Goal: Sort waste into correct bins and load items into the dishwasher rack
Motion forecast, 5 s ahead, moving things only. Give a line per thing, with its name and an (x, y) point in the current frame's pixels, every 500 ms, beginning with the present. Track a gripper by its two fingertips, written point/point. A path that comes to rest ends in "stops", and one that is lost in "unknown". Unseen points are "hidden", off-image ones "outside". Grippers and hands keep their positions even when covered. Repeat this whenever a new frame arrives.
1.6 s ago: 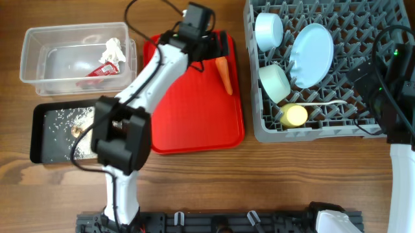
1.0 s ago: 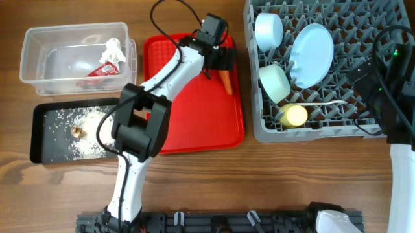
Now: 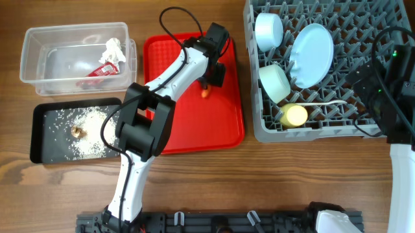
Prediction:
orange carrot: (209, 79) (198, 73) (188, 67) (178, 61) (104, 68) (56, 102) (74, 129) (69, 129) (70, 133) (72, 154) (72, 151)
robot's left gripper: (200, 78)/(217, 81) (206, 77)/(213, 78) (203, 72)/(208, 73) (176, 57)/(181, 56) (93, 68)/(99, 65) (51, 110)/(55, 105) (75, 132)/(78, 126) (76, 136)/(85, 115) (52, 117)/(64, 92) (89, 100)/(110, 72) (96, 98)/(117, 71)
robot's right gripper: (362, 74)/(386, 108) (362, 74)/(386, 108) (362, 74)/(386, 107) (362, 73)/(386, 107) (362, 75)/(386, 109) (362, 75)/(386, 109) (361, 75)/(385, 109) (361, 75)/(385, 109) (362, 73)/(386, 107) (314, 50)/(345, 62) (311, 50)/(332, 73)

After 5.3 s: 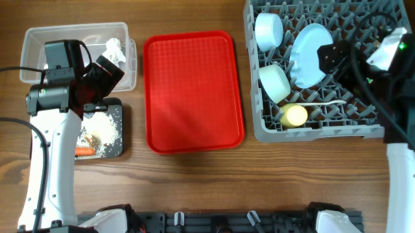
robot's left gripper: (96, 98)/(117, 71) (96, 98)/(117, 71) (96, 98)/(117, 71) (96, 98)/(117, 71) (96, 98)/(117, 71) (97, 97)/(121, 71) (110, 108)/(138, 100) (105, 125)/(133, 118) (99, 126)/(128, 118) stops
robot's right gripper: (320, 50)/(349, 68) (317, 86)/(350, 94) (308, 112)/(338, 118) (303, 117)/(337, 118) stops

